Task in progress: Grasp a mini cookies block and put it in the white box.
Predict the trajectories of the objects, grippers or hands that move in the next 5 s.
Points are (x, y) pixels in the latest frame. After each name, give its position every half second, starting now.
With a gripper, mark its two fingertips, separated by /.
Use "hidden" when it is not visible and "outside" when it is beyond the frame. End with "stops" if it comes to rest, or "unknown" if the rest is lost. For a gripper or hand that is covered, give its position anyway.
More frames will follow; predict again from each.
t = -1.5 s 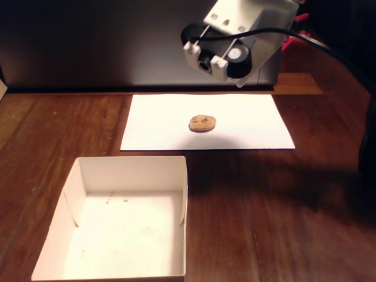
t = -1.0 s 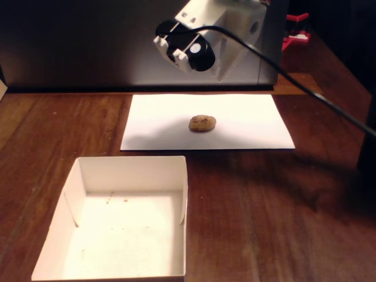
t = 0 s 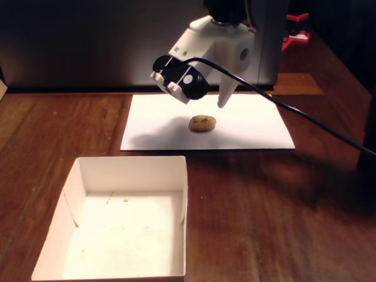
mini chocolate chip cookie: (203, 123) (203, 123) (203, 123) (203, 123) (202, 123) (202, 124) (202, 124) (203, 125) (202, 124) (196, 117) (182, 96)
gripper: (199, 107)/(179, 88) (202, 121)/(180, 102) (201, 128)/(178, 109) (202, 135)/(181, 116) (195, 135)/(174, 117) (198, 137)/(180, 121) (200, 139)/(184, 125) (199, 138)/(187, 128) (199, 138)/(187, 128) (193, 131)/(179, 121) (176, 104)/(160, 92)

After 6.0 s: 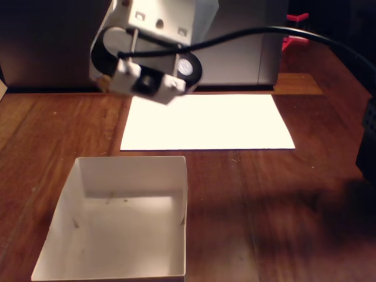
mini chocolate chip cookie: (112, 84) (110, 122) hidden hidden (136, 232) stops
gripper: (112, 100)/(82, 84) (113, 138)/(79, 124) (96, 159)/(64, 144) (111, 187)/(79, 175) (114, 192)/(46, 171) (113, 188)/(55, 170) (123, 156)/(121, 156) (140, 75)/(140, 75) (195, 93)/(195, 93) (236, 128)/(236, 128) (253, 149)/(252, 149)

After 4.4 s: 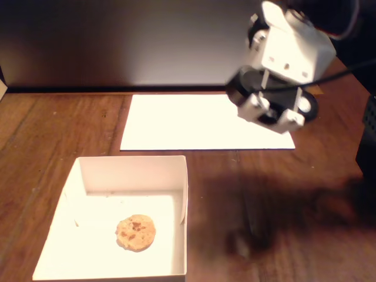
gripper: (229, 121)/(229, 120) (249, 145)/(249, 145) (264, 166)/(264, 166) (278, 176)/(277, 176) (282, 178)/(282, 178) stops

